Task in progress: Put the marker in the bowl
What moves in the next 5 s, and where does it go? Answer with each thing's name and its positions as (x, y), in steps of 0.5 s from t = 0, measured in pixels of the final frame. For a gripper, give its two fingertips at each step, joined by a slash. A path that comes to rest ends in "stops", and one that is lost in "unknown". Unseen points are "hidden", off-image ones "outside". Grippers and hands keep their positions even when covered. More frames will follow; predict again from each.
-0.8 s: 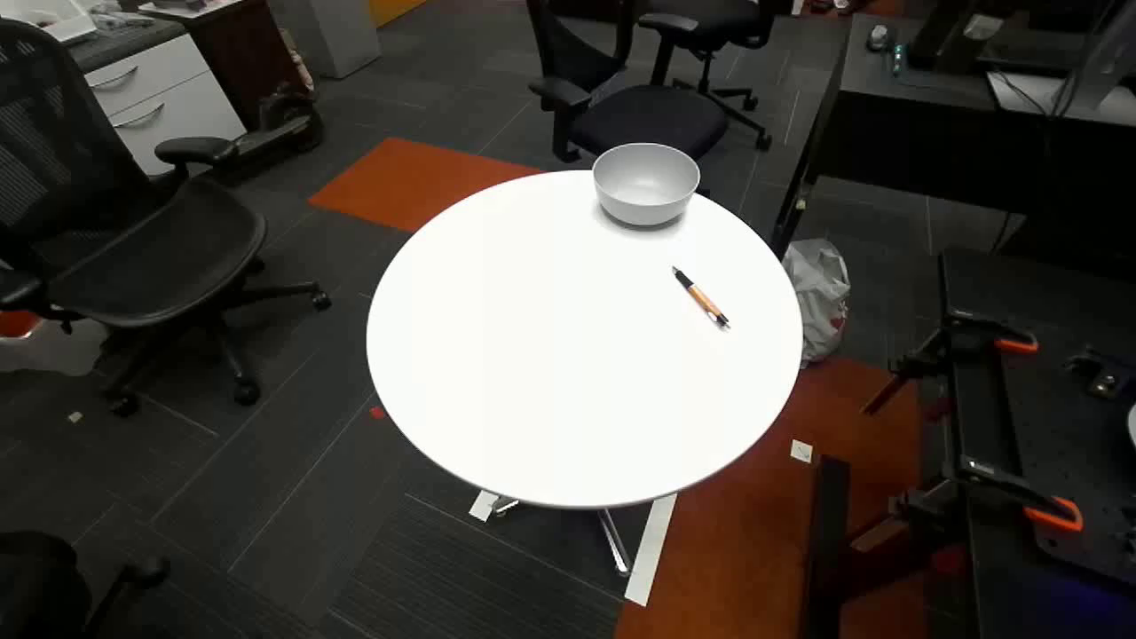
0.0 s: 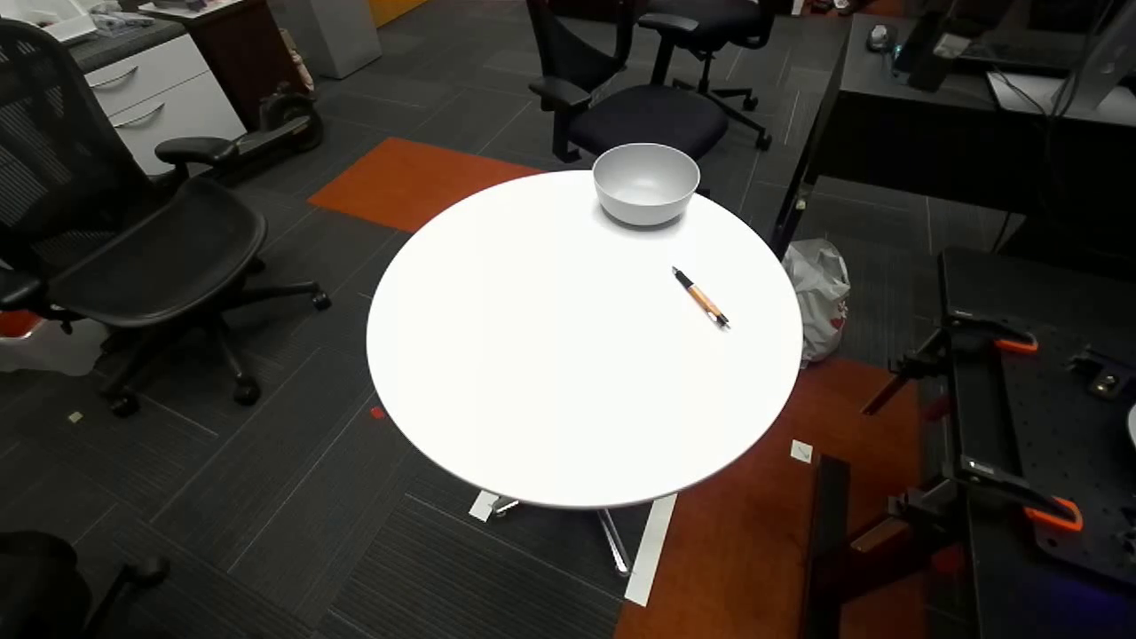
orange and black marker: (701, 298) (701, 298) (701, 298) (701, 298) (701, 298) (701, 298) (701, 298) (705, 298) (704, 288) (696, 217) (680, 161)
gripper: (901, 68)/(917, 86) (840, 150)/(814, 173) (799, 198)/(754, 217) (759, 234)/(710, 252) (745, 259)/(694, 279) (739, 275)/(687, 293) (735, 277)/(683, 295) (714, 284)/(691, 293) (702, 282)/(694, 285) (691, 212)/(683, 216) (680, 134)/(671, 136)

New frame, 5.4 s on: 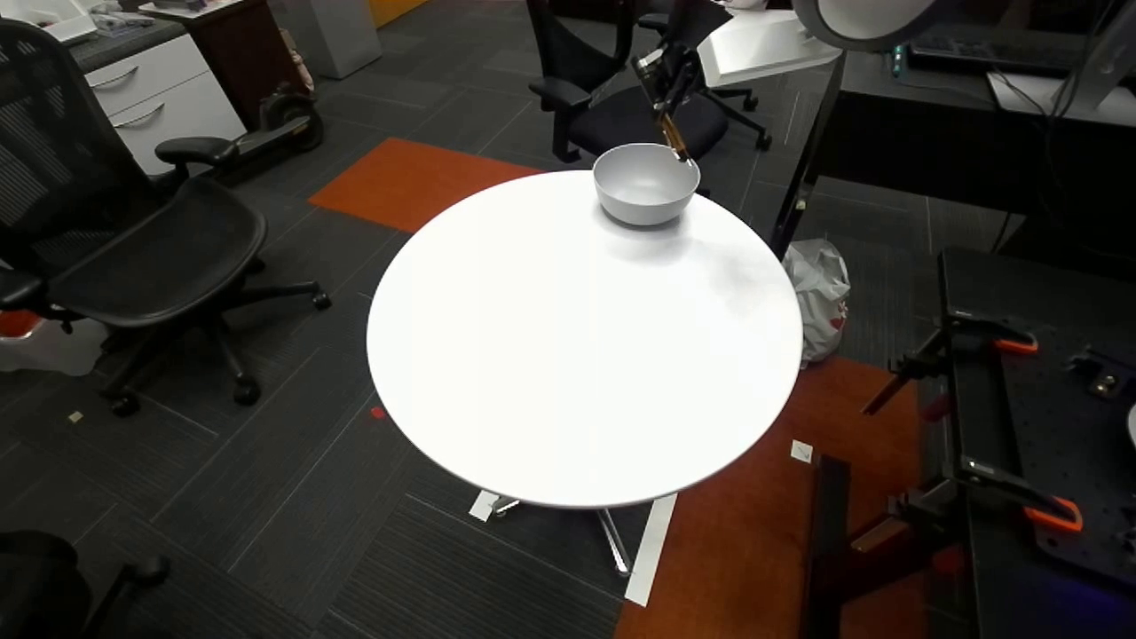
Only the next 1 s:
orange and black marker: (666, 121) (652, 135) (639, 149)
gripper: (665, 113)/(656, 115) (657, 112)/(648, 114) (641, 146)/(633, 147)

